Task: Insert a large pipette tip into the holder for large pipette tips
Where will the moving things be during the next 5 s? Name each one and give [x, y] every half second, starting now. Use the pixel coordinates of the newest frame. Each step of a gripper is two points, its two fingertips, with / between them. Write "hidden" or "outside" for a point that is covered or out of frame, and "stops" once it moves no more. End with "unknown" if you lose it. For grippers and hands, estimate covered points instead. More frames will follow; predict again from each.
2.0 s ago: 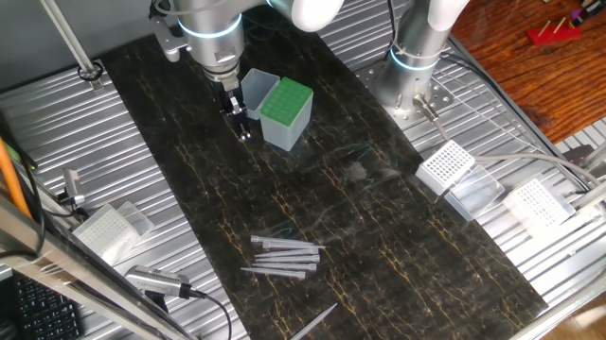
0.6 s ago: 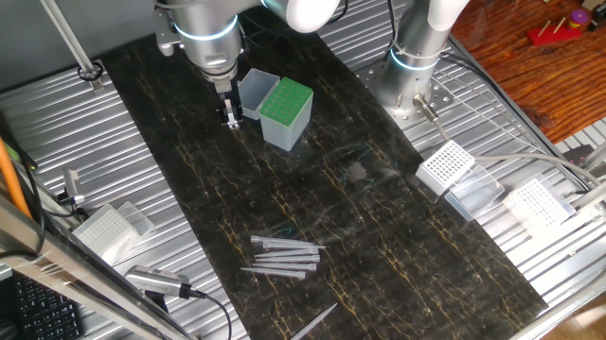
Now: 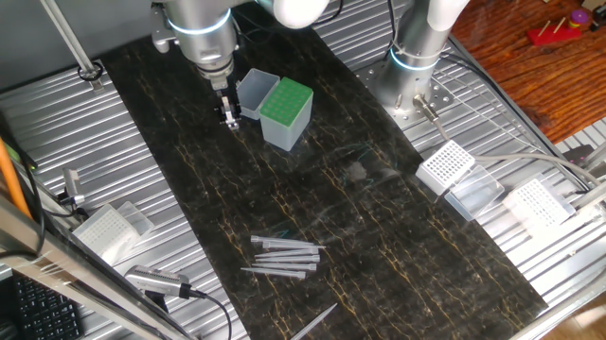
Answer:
gripper: [233, 125]/[233, 125] [233, 125]/[233, 125] [234, 123]/[234, 123] [232, 123]/[232, 123] [231, 120]/[231, 120] [230, 122]/[230, 122] [227, 132]/[227, 132] [223, 149]/[223, 149] stops

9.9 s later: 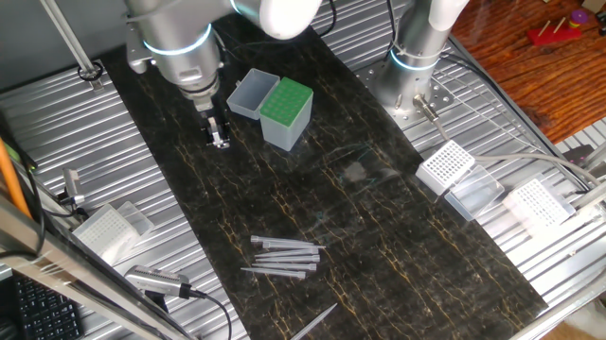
gripper: [224, 143]/[224, 143] [222, 144]/[222, 144] [234, 158]/[234, 158] [250, 172]/[250, 172] [260, 181]/[260, 181] [263, 188]/[263, 188] [264, 199]/[264, 199] [272, 203]/[272, 203] stops

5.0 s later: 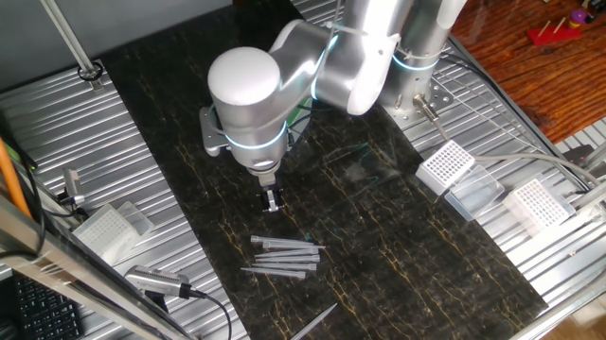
gripper: [272, 203]/[272, 203] [272, 203]/[272, 203] [273, 202]/[273, 202] [273, 203]/[273, 203] [272, 203]/[272, 203] [272, 202]/[272, 202] [272, 201]/[272, 201] [268, 209]/[268, 209] [266, 219]/[266, 219] [266, 223]/[266, 223] [264, 228]/[264, 228]

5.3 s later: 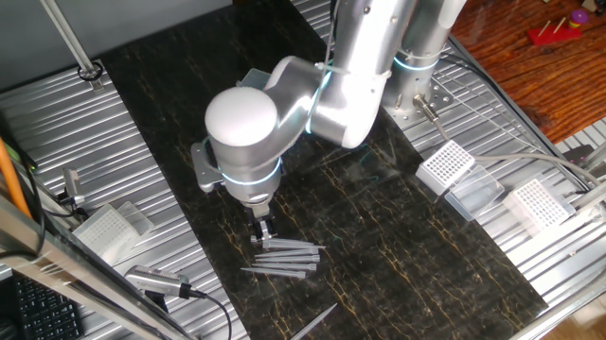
gripper: [262, 230]/[262, 230] [254, 227]/[254, 227] [250, 231]/[250, 231] [247, 235]/[247, 235] [248, 237]/[248, 237] [248, 238]/[248, 237] [249, 242]/[248, 234] stops

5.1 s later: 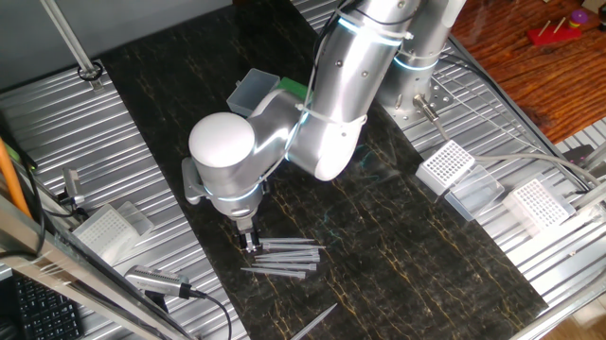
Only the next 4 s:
large translucent pipette tip: [281, 241] [281, 241] [280, 239] [279, 227] [284, 210] [290, 193] [289, 164] [291, 136] [300, 125]
gripper: [251, 244]/[250, 238] [252, 246]/[251, 238] [250, 245]/[250, 241] [247, 233]/[246, 230] [250, 227]/[249, 223] [256, 208]/[254, 205] [257, 175]/[255, 172] [258, 147]/[256, 144] [269, 142]/[267, 139]

